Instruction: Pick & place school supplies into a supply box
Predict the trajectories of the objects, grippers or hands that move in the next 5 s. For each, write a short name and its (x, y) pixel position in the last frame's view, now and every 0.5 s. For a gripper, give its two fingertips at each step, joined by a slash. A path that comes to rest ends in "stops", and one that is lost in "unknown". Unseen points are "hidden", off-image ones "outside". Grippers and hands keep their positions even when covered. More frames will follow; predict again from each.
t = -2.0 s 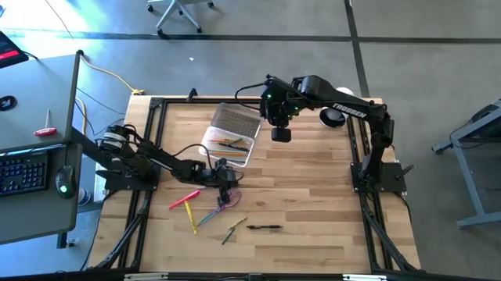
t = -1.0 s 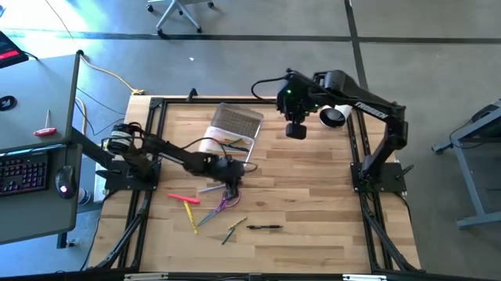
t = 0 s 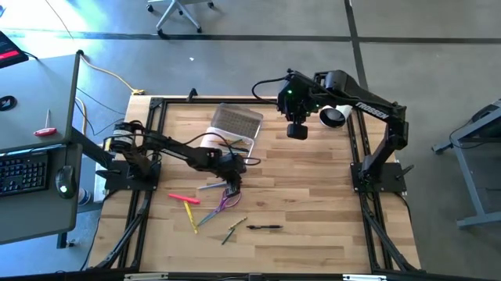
robot's left gripper: (240, 178)/(241, 182) (240, 180)/(241, 183) (238, 182)/(238, 185) (230, 176)/(230, 181) (203, 188)/(204, 193) (211, 191)/(212, 195) (216, 178)/(218, 181) (220, 180)/(222, 183) (223, 180)/(227, 187) (223, 178)/(226, 182) (225, 179)/(225, 179)

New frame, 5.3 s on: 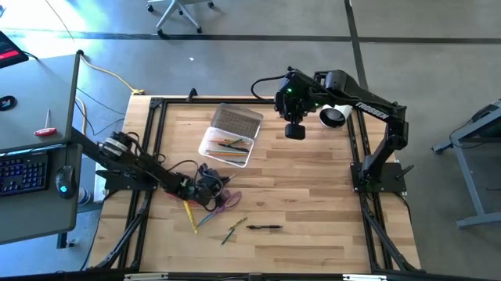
gray-blue pen: (220, 183) (225, 162) (233, 142) (236, 141) (236, 141) (232, 141) (230, 141) hidden hidden hidden (229, 141)
black pen: (265, 227) (265, 227) (265, 227) (265, 227) (265, 227) (265, 227) (265, 227) (265, 227) (253, 204) (237, 175) (226, 152)
robot's left gripper: (228, 179)/(228, 180) (235, 164)/(236, 165) (234, 148)/(234, 150) (235, 145)/(237, 150) (244, 145)/(245, 151) (251, 141)/(252, 148) (251, 144)/(254, 150) (255, 153)/(257, 159) (250, 165)/(252, 172) (238, 189)/(241, 197) (238, 189)/(240, 198)
robot's right gripper: (281, 117)/(281, 116) (280, 116)/(280, 115) (280, 116)/(280, 115) (276, 134)/(276, 134) (273, 179)/(273, 179) (273, 208)/(270, 202) (273, 234)/(271, 226) (268, 230)/(267, 223) (262, 220)/(262, 220) (249, 159)/(249, 158) (230, 149)/(231, 148)

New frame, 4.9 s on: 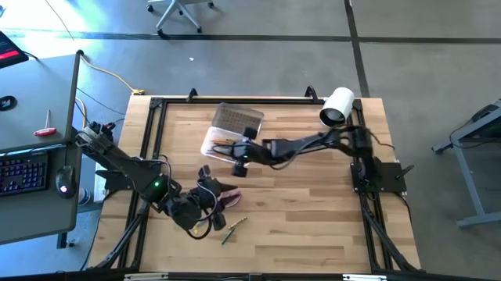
short yellow patterned pencil: (238, 223) (238, 223) (238, 223) (238, 223) (238, 223) (238, 223) (236, 207) (235, 173) (232, 144) (230, 145) (228, 146)
robot's left gripper: (237, 187)/(240, 195) (237, 192)/(240, 200) (237, 193)/(240, 202) stops
robot's right gripper: (231, 149)/(231, 149) (230, 150)/(231, 146) (232, 188)/(231, 180) (243, 233)/(240, 225) (239, 226)/(236, 218) (238, 223)/(236, 216) (237, 220)/(237, 219) (234, 165)/(234, 164) (236, 147)/(236, 146) (229, 162)/(230, 155) (237, 239)/(233, 231)

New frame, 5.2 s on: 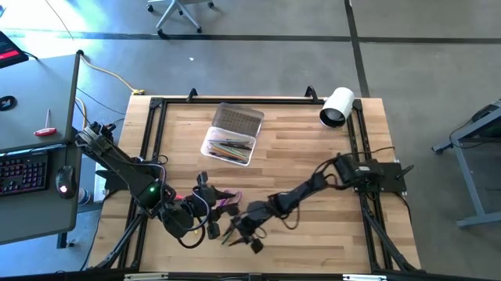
pink highlighter: (184, 198) (184, 198) (184, 198) (184, 198) (184, 198) (184, 198) (184, 198) (184, 198) (184, 197) (182, 188) (180, 180)
green crayon: (228, 237) (228, 237) (228, 216) (229, 181) (229, 146) stops
purple-handled scissors: (222, 206) (222, 206) (222, 206) (221, 205) (221, 204) (221, 204) (221, 204) (221, 204) (221, 199) (225, 166) (229, 133)
robot's right gripper: (229, 246)/(224, 239) (228, 245)/(223, 238) (227, 235)/(227, 234) (220, 195)/(220, 194) (227, 139)/(227, 139) (232, 140)/(232, 138) (228, 184)/(227, 178) (235, 203)/(233, 197) (234, 201)/(233, 198) (234, 194)/(234, 193) (233, 143)/(233, 143)

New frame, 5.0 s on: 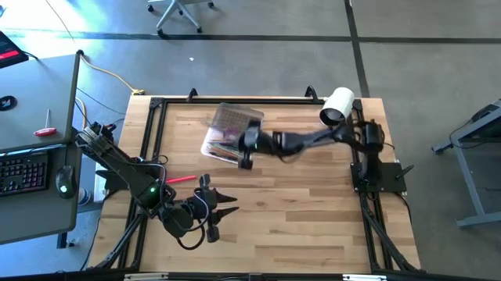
purple-handled scissors: (229, 133) (230, 135) (228, 140) (228, 140) (229, 141) (233, 142) stops
robot's left gripper: (237, 200)/(239, 209) (237, 200)/(239, 209) (237, 199)/(239, 209) (237, 199)/(239, 209) (237, 199)/(239, 209) (237, 199)/(239, 209) (237, 199)/(239, 209) (237, 200)/(239, 209) (237, 200)/(239, 209) (234, 208)/(235, 217) (197, 203)/(200, 210)
robot's right gripper: (233, 143)/(233, 143) (234, 146)/(235, 145) (233, 151)/(234, 146) (235, 142)/(236, 137) (236, 143)/(238, 138) (244, 150)/(245, 145) (250, 156)/(251, 151) (228, 164)/(228, 158) (215, 200)/(214, 193) (216, 198)/(215, 191) (219, 194)/(218, 188)

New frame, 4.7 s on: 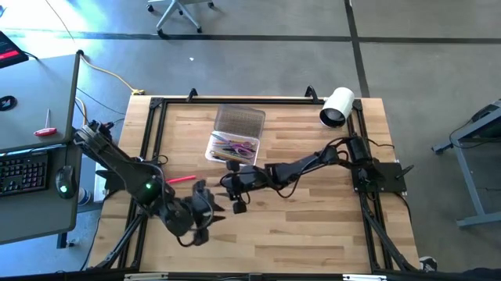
pink highlighter: (180, 180) hidden hidden hidden hidden (196, 181) (202, 183) (210, 186) (215, 188) (217, 187) (228, 176)
robot's left gripper: (226, 210)/(226, 218) (178, 190)/(183, 197) (169, 183)/(174, 187) (175, 179)/(179, 185) (179, 178)/(183, 183) (188, 182)/(189, 183) (210, 178)/(210, 178) (222, 171)/(223, 174) (216, 152)/(216, 153) (211, 149)/(212, 152) (210, 151)/(211, 152)
robot's right gripper: (216, 194)/(215, 187) (220, 197)/(219, 190) (221, 208)/(220, 201) (221, 208)/(220, 202) (222, 208)/(221, 202) (222, 208)/(221, 202) (237, 224)/(235, 218) (237, 220)/(235, 214) (220, 196)/(221, 190) (224, 193)/(225, 189) (230, 176)/(230, 175)

